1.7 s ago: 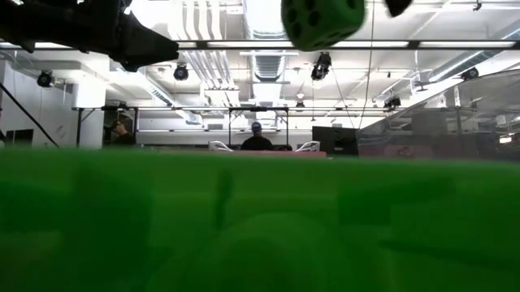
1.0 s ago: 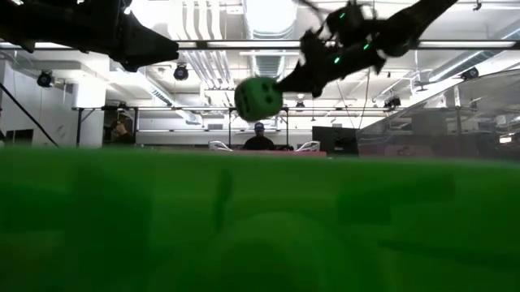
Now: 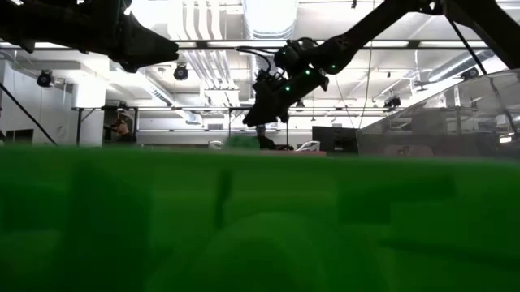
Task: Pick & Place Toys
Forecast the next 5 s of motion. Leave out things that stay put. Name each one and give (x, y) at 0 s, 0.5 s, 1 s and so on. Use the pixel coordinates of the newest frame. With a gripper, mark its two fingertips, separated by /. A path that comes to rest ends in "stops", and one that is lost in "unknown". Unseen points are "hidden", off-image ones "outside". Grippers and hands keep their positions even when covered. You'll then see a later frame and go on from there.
robot's right gripper: (243, 120)/(248, 123) (226, 96)/(233, 103) (228, 66)/(234, 77) (269, 94)/(275, 100) (333, 129)/(337, 132) (355, 163)/(358, 164) (366, 190)/(367, 188) (366, 194)/(367, 192) (362, 184)/(363, 183) (353, 135)/(353, 138) (394, 80)/(388, 92)

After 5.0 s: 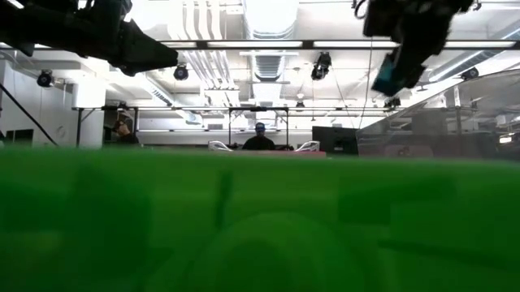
robot's left gripper: (178, 63)/(177, 57) (178, 63)/(177, 57) (178, 63)/(177, 57) (178, 63)/(177, 57) (178, 63)/(178, 57) (174, 71)/(176, 66) (158, 79)/(158, 70) (152, 105)/(144, 93) (140, 127)/(117, 119) (119, 166)/(90, 169) (119, 182)/(92, 192)
robot's right gripper: (394, 80)/(388, 92) (452, 103)/(438, 116) (465, 165)/(445, 172) (474, 177)/(452, 184) (481, 158)/(440, 174) (378, 28)/(360, 61) (344, 48)/(336, 56) (350, 57)/(342, 61) (361, 48)/(348, 55) (386, 5)/(366, 23) (387, 4)/(367, 23)

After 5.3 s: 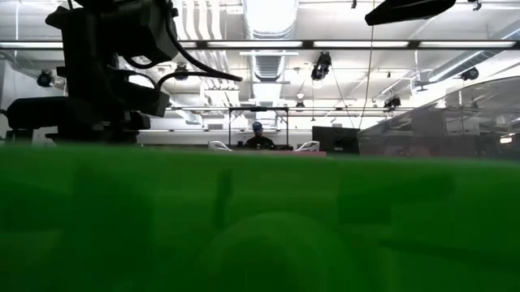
yellow block: hidden hidden (154, 114) (193, 81) (242, 39) (267, 26) (278, 19) (283, 16) (282, 16) (282, 20) (296, 41)
robot's left gripper: (114, 183)/(98, 189) (105, 184)/(98, 186) (137, 135)/(132, 135) (210, 60)/(207, 55) (243, 35)/(242, 30) (276, 30)/(277, 25) (278, 23)/(279, 17) (279, 19)/(279, 13) (278, 20)/(279, 14) (279, 21)/(279, 5) (253, 29)/(247, 12)
robot's right gripper: (387, 4)/(367, 23) (387, 4)/(367, 23) (378, 18)/(363, 32) outside/(324, 20) (305, 14)/(305, 42) (293, 10)/(292, 40) (291, 3)/(289, 30) (289, 11)/(288, 22) (289, 13)/(288, 21) (289, 14)/(288, 22) (294, 35)/(293, 41)

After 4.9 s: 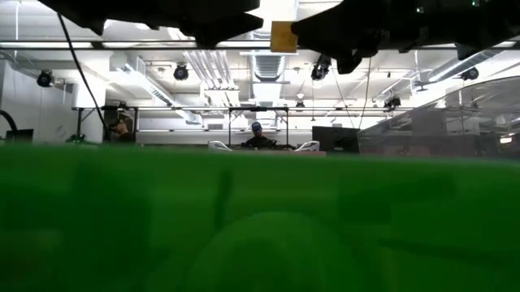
yellow block: (284, 36) (344, 60) (413, 99) (459, 144) hidden hidden hidden hidden hidden hidden hidden
robot's left gripper: (261, 22)/(257, 4) (230, 58)/(221, 43) (226, 68)/(216, 54) (218, 90)/(206, 77) (217, 89)/(205, 76) (198, 109)/(179, 99) (203, 104)/(187, 95) (210, 134)/(192, 134) (200, 149)/(173, 157) (149, 129)/(87, 137) (153, 154)/(90, 170)
robot's right gripper: (291, 31)/(290, 37) (339, 63)/(335, 69) (420, 76)/(412, 85) (462, 138)/(448, 144) (478, 131)/(439, 146) (366, 17)/(345, 43) outside outside/(321, 1) outside/(321, 9) stops

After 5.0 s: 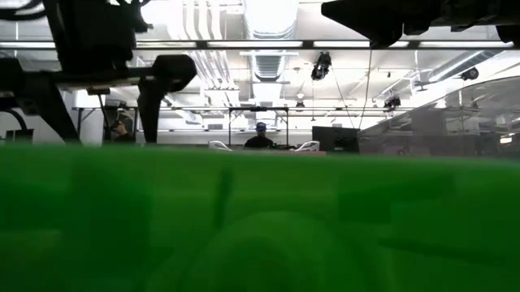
green plastic toy piece: hidden hidden hidden hidden (227, 103) (259, 81) (296, 57) (307, 50) (313, 47) stops
robot's left gripper: (153, 154)/(90, 170) (151, 176)/(88, 193) (147, 177)/(116, 186) (148, 176)/(122, 184) (186, 149)/(167, 158) (264, 81)/(258, 83) (290, 76)/(288, 77) (299, 65)/(298, 66) (299, 64)/(299, 65) (298, 66)/(298, 65) (293, 70)/(292, 69)
robot's right gripper: outside/(321, 11) outside/(321, 11) outside/(321, 13) outside/(321, 14) outside/(320, 16) (318, 23)/(313, 42) (314, 27)/(310, 46) (310, 36)/(309, 53) (310, 47)/(310, 53) stops

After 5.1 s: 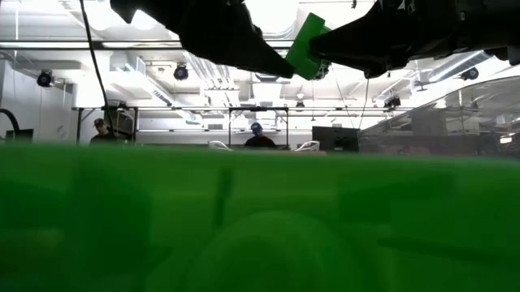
green plastic toy piece: (310, 47) (323, 47) (380, 71) (407, 99) (432, 129) hidden hidden hidden hidden hidden hidden
robot's left gripper: (291, 73)/(289, 73) (267, 97)/(258, 100) (238, 126)/(220, 134) (223, 137)/(201, 147) (214, 142)/(191, 153) (218, 144)/(196, 154) (238, 141)/(224, 150) (257, 119)/(249, 121) (232, 146)/(215, 156) (226, 151)/(198, 168) (233, 163)/(201, 184)
robot's right gripper: (309, 48)/(309, 53) (324, 47)/(322, 53) (385, 68)/(377, 77) (441, 85)/(428, 95) (462, 137)/(436, 145) (449, 93)/(416, 112) outside/(336, 12) outside outside/(362, 18) stops

